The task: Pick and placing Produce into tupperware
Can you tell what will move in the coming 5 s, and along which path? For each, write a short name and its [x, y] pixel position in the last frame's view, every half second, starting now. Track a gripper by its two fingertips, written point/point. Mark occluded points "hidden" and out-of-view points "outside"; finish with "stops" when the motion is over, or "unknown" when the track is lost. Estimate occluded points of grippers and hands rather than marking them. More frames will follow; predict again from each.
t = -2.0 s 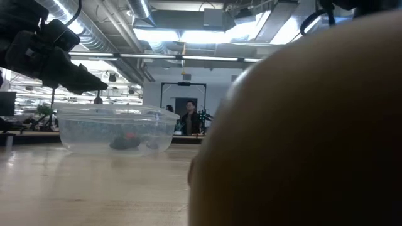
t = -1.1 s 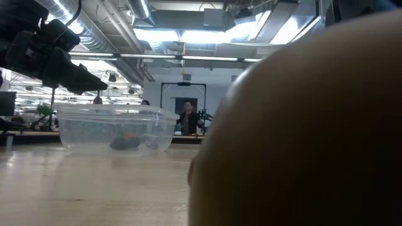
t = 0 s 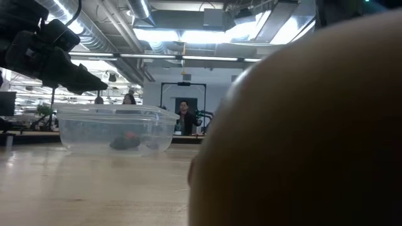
small dark green produce piece: hidden [215, 48] [158, 90] [123, 118] [120, 123] [120, 129] [121, 134] stops
robot's right gripper: [362, 164]/[351, 160] [215, 49]/[216, 52] [142, 52]/[145, 56] [121, 122]/[125, 123] [119, 120]/[125, 121] [124, 85]/[133, 91] [237, 79]/[226, 92] [304, 133]/[281, 133] [335, 157]/[306, 152] [344, 181]/[317, 169] [339, 181]/[315, 171]

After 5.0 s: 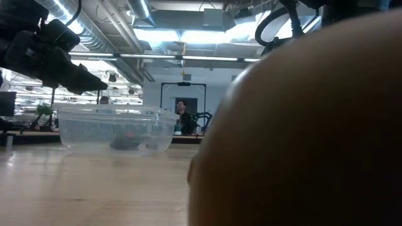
red strawberry: hidden hidden hidden hidden hidden hidden hidden [161, 74] [151, 99] [144, 119] [143, 131]
robot's left gripper: [107, 88]/[100, 83] [107, 88]/[100, 83] [107, 88]/[100, 83] [107, 88]/[100, 83] [107, 88]/[100, 83] [107, 88]/[100, 83] [107, 88]/[100, 83] [107, 88]/[100, 83] [107, 88]/[100, 83] [107, 88]/[100, 83] [110, 77]/[104, 71]
robot's right gripper: [339, 181]/[315, 171] [324, 178]/[312, 171] [309, 174]/[301, 170] [312, 189]/[302, 181] [309, 187]/[305, 183] [308, 186]/[304, 184] [225, 123]/[225, 124] [149, 65]/[152, 68] [139, 105]/[142, 106] [138, 110]/[143, 112] [132, 82]/[142, 87]

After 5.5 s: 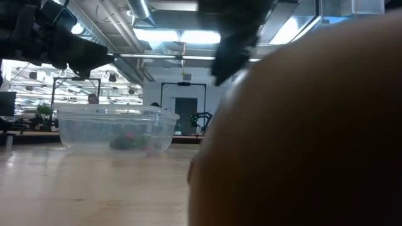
robot's left gripper: [114, 60]/[108, 52] [114, 60]/[108, 53] [115, 61]/[109, 54] [115, 62]/[109, 55] [115, 63]/[109, 56] [114, 67]/[108, 61] stops
robot's right gripper: [206, 73]/[210, 82] [301, 59]/[286, 76] [366, 82]/[333, 97] outside/[355, 116] [387, 121]/[350, 124] outside/[361, 152] outside/[359, 153] outside/[375, 179] outside/[385, 184] [383, 183]/[365, 177] [203, 101]/[202, 100]

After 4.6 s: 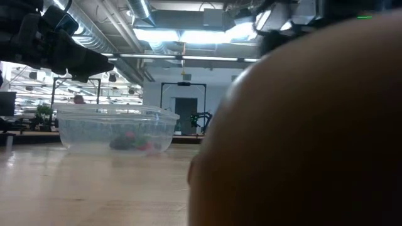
robot's right gripper: [342, 169]/[330, 164] [173, 81]/[174, 81] [129, 97]/[129, 97] [129, 83]/[130, 83] [215, 55]/[215, 55] [263, 56]/[263, 68] [359, 68]/[334, 95] outside/[389, 163] outside outside/[392, 184] outside

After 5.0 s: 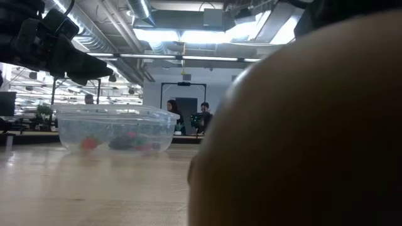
small dark berry: hidden hidden hidden [136, 44] [135, 77] [135, 110] [136, 127] [137, 134] [139, 141] stops
robot's right gripper: outside outside outside/[383, 184] [134, 44]/[141, 49] [139, 67]/[145, 71] [134, 117]/[141, 119] [130, 118]/[140, 121] [105, 76]/[123, 89] [182, 17]/[192, 39] outside outside

